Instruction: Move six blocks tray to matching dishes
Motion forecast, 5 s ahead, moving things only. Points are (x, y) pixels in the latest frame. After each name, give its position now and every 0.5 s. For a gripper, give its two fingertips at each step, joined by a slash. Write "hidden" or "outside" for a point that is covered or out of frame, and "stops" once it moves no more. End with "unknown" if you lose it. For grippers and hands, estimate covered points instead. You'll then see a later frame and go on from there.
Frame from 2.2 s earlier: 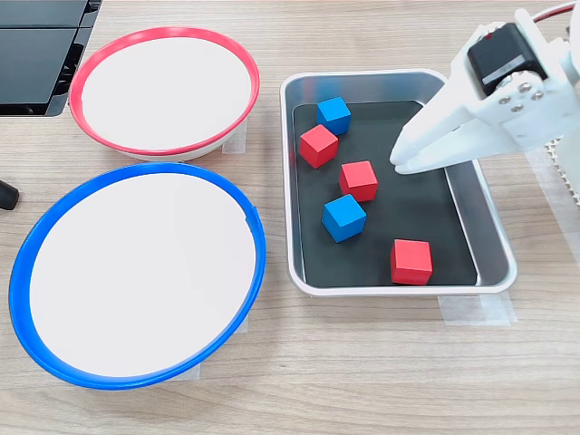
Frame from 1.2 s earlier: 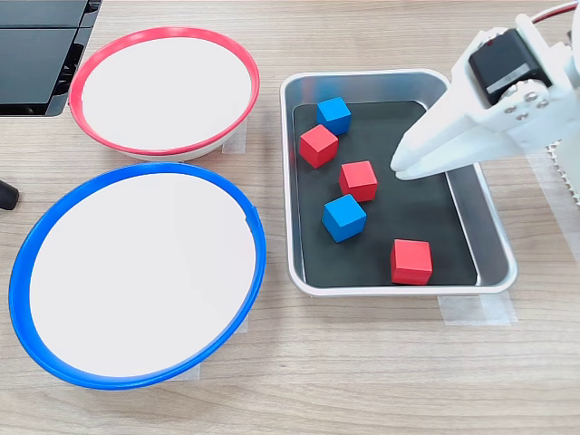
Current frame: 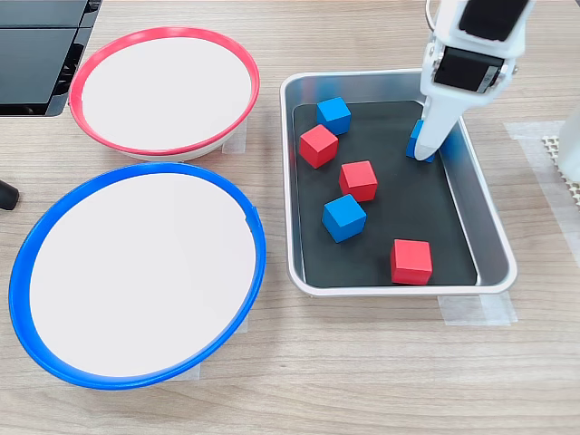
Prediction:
blue cube: (423, 141) (224, 181) (133, 270) (122, 289) (122, 289) (122, 289) (121, 289) stops
blue cube: (343, 218) (343, 218) (343, 218) (343, 218) (343, 218) (364, 204) (176, 198) (173, 261) (171, 263) stops
red cube: (411, 262) (411, 262) (411, 262) (411, 262) (411, 262) (411, 262) (411, 262) (411, 262) (411, 262) (411, 262) (348, 220)
gripper: (424, 130)/(417, 155) (239, 162)/(222, 163) (177, 264)/(134, 275) (397, 174)/(372, 191) (356, 213)/(325, 231) (364, 202)/(352, 209) (155, 210)/(133, 207) (273, 199)/(270, 199) (444, 225)/(428, 223) (430, 256)/(382, 250) (420, 261)/(403, 260)

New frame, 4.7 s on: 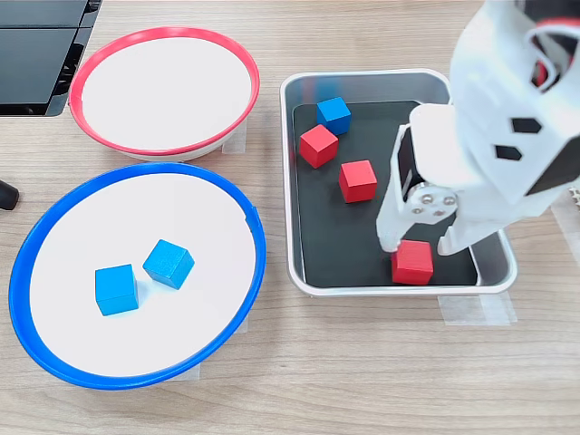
red cube: (411, 262) (306, 192) (201, 123) (156, 103) (153, 108) (153, 108) (153, 108) (153, 110) (153, 113) stops
red cube: (358, 181) (358, 181) (358, 181) (358, 181) (358, 181) (360, 182) (334, 145) (216, 94) (169, 84) (183, 102) (188, 110)
gripper: (430, 260)/(393, 256) (373, 180)/(357, 179) (190, 54)/(169, 45) (269, 65)/(266, 64) (390, 155)/(364, 154) (364, 171)/(342, 173) (357, 164)/(343, 163) (213, 50)/(201, 38) (263, 50)/(257, 47) (352, 115)/(330, 110) (351, 153)/(317, 128)

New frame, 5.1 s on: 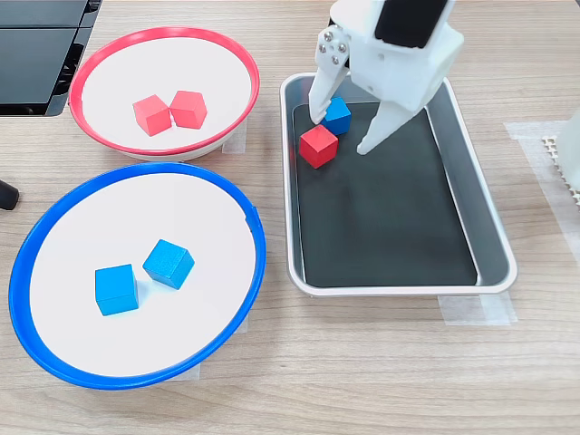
blue cube: (333, 116) (333, 116) (333, 118) (333, 118) (333, 118) (329, 118) (321, 117) (313, 117) (209, 196) (147, 246) (147, 253)
red cube: (188, 110) (188, 110) (188, 110) (188, 110) (180, 118) (175, 123) stops
red cube: (318, 146) (318, 146) (324, 150) (234, 103) (187, 93) (179, 99) stops
gripper: (354, 153)/(321, 129) (335, 149)/(306, 124) (329, 161)/(318, 152) (278, 83)/(264, 73) (240, 76)/(233, 72) (348, 89)/(318, 96) (339, 115)/(318, 125) (310, 118)/(297, 124) (184, 209)/(137, 217) (273, 93)/(273, 93) (380, 134)/(380, 134)

